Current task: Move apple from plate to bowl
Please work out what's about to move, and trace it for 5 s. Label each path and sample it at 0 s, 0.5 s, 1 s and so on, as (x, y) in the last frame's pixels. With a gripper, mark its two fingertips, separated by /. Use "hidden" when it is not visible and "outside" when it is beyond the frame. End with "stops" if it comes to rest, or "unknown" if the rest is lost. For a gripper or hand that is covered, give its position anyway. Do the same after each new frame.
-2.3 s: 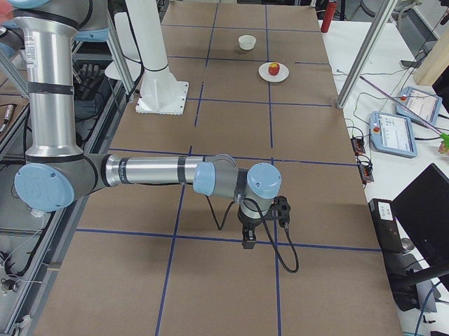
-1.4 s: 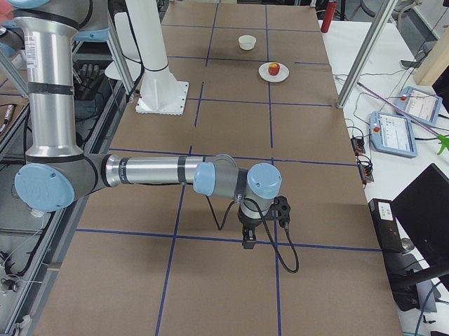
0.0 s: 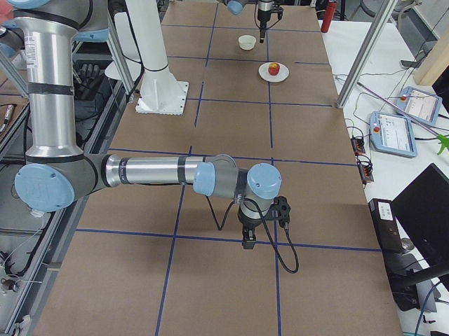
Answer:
red apple: (274, 69) (274, 69) (274, 69) (274, 69) (274, 69) (274, 69) (275, 67) (274, 60) (270, 45) (262, 41) (254, 37)
right gripper: (262, 43)/(262, 39) (267, 53)/(267, 48) (271, 63)/(271, 58) (274, 69)/(274, 64) (275, 71)/(275, 66) (276, 71)/(276, 66) (276, 71)/(276, 66) (274, 64)/(274, 59) (269, 49)/(269, 44) (260, 45)/(261, 40) (252, 41)/(252, 37)

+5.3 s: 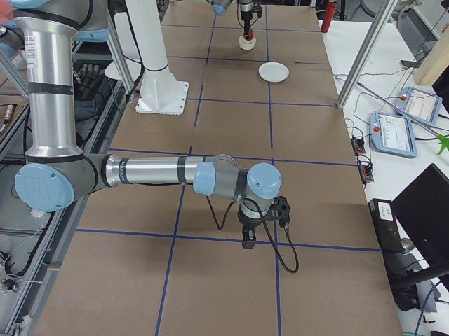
right gripper: (246, 39)/(247, 34) (246, 38)/(247, 34) (246, 38)/(246, 34) (248, 34)/(248, 30) (257, 20)/(257, 16) (265, 7)/(265, 3) outside outside outside outside outside

